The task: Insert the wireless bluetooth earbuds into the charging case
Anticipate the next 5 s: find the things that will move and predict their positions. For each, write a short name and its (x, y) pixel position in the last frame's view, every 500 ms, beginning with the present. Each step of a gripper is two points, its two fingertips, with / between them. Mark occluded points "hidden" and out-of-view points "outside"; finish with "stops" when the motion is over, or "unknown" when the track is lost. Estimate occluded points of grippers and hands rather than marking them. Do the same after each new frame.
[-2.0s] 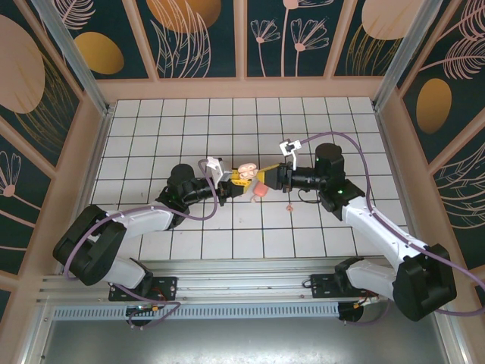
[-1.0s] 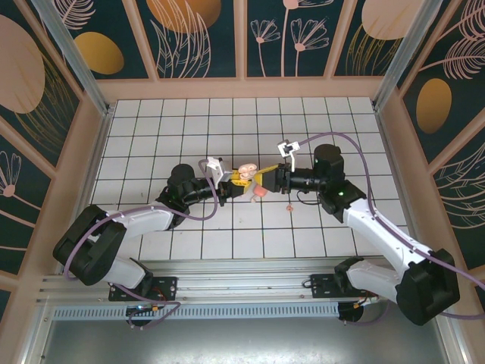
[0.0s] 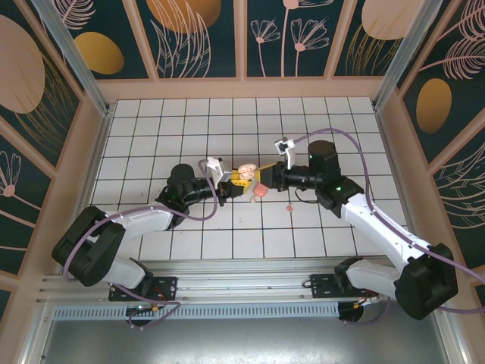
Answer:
pale pink charging case: (247, 171) (244, 170) (243, 169) (243, 169) (243, 169) (242, 169) (243, 170) (243, 170) (236, 170) (214, 174) (210, 170)
pale pink earbud: (246, 175) (243, 174) (242, 174) (242, 173) (242, 173) (241, 173) (241, 174) (241, 174) (236, 173) (214, 176) (209, 172)
robot's left gripper: (248, 178)/(250, 181) (246, 176)/(248, 180) (245, 175)/(247, 179) (245, 175)/(247, 179) (245, 175)/(247, 179) (245, 175)/(246, 179) (244, 176)/(246, 179) (245, 176)/(246, 180) (241, 175)/(243, 179) (215, 179)/(218, 181) (212, 177)/(215, 178)
robot's right gripper: (255, 174)/(258, 172) (251, 172)/(254, 170) (250, 171)/(253, 170) (249, 171)/(253, 170) (249, 170)/(253, 170) (248, 170)/(252, 170) (245, 170)/(252, 170) (246, 164)/(253, 163) (261, 168)/(269, 168) (251, 191)/(259, 191) (242, 196)/(250, 194)

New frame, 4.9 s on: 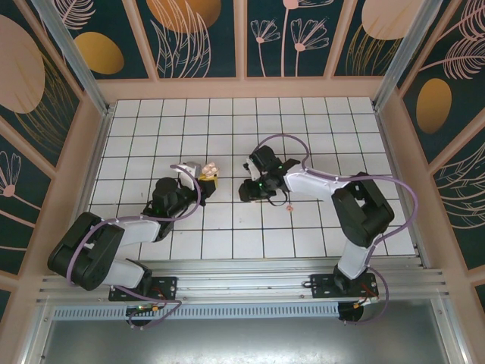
pale pink charging case: (210, 170) (209, 171) (209, 171) (209, 171) (209, 171) (209, 171) (209, 171) (210, 171) (225, 174) (241, 176) (244, 177)
pale pink earbud: (254, 199) (254, 199) (254, 199) (254, 199) (254, 199) hidden hidden hidden hidden (245, 168) (243, 169)
pale pink earbud: (209, 172) (208, 173) (208, 173) (208, 173) (208, 173) (208, 173) (208, 173) (210, 174) (224, 177) (239, 179) hidden
robot's left gripper: (212, 177)/(215, 178) (212, 178)/(215, 179) (211, 178)/(214, 179) (211, 178)/(214, 179) (211, 178)/(214, 179) (211, 178)/(214, 179) (211, 178)/(214, 179) (212, 178)/(215, 180) (225, 180)/(227, 182) (246, 184)/(247, 187) (247, 182)/(248, 186)
robot's right gripper: (243, 197)/(251, 195) (242, 194)/(251, 192) (247, 198)/(256, 196) (246, 196)/(254, 193) (247, 197)/(258, 193) (249, 204)/(258, 200) (250, 201)/(257, 197) (252, 201)/(256, 198) (256, 180)/(260, 179) (247, 167)/(251, 163) (240, 173)/(243, 170)

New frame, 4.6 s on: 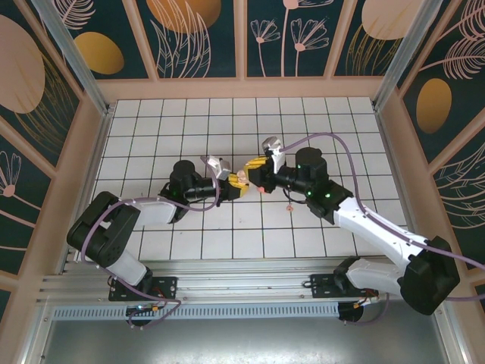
robot's right gripper: (245, 168)/(248, 165) (240, 173)/(243, 170) (239, 174)/(242, 171) (238, 175)/(241, 171) (238, 178)/(242, 172) (239, 178)/(244, 171) (239, 167)/(246, 163) (235, 178)/(242, 176) (235, 177)/(242, 176) (238, 179)/(244, 178) (236, 182)/(243, 182)

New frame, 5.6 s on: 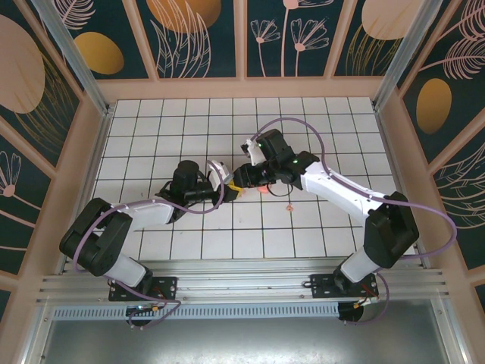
pale pink earbud: hidden hidden hidden (233, 175) hidden hidden hidden (302, 202) (302, 202) (302, 202) (292, 194)
robot's right gripper: (234, 181)/(240, 180) (235, 181)/(238, 180) (238, 178)/(240, 178) (237, 177)/(239, 177) (268, 179)/(270, 180) (296, 195)/(299, 196) (300, 199)/(305, 201) (301, 186)/(309, 186) (295, 200)/(303, 198) (298, 202)/(304, 200) (299, 202)/(303, 201)

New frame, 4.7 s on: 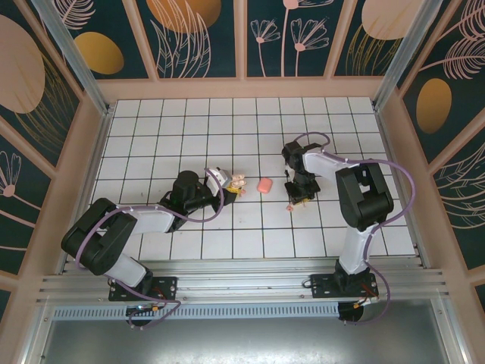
pale pink earbud: (302, 202) (285, 188) (268, 175) (248, 176) (239, 180) stops
robot's left gripper: (237, 187)/(239, 190) (238, 186)/(240, 189) (242, 187)/(244, 191) (245, 188)/(246, 192) (246, 188)/(247, 192) (247, 185)/(248, 189) stops
robot's right gripper: (298, 203)/(304, 201) (299, 195)/(303, 194) (272, 165)/(275, 164) (249, 177)/(251, 174) (241, 185)/(243, 182) (240, 183)/(243, 180) (239, 180)/(241, 178) (240, 180)/(242, 177) (240, 181)/(243, 177) (239, 182)/(244, 176) (241, 182)/(247, 174)

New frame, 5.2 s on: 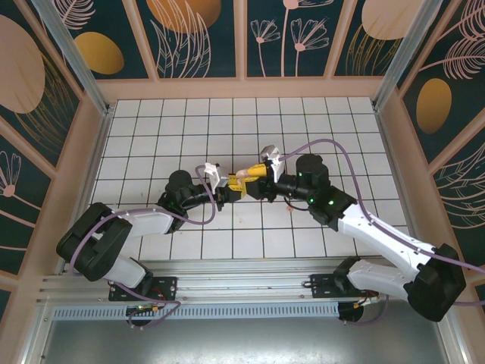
robot's right gripper: (242, 180)/(248, 172) (247, 177)/(251, 173) (245, 180)/(248, 177) (244, 180)/(246, 177) (242, 178)/(245, 176) (242, 177)/(244, 175) (242, 176)/(246, 173) (245, 171)/(250, 167) (247, 169)/(258, 162) (244, 174)/(252, 168) (246, 176)/(251, 169)

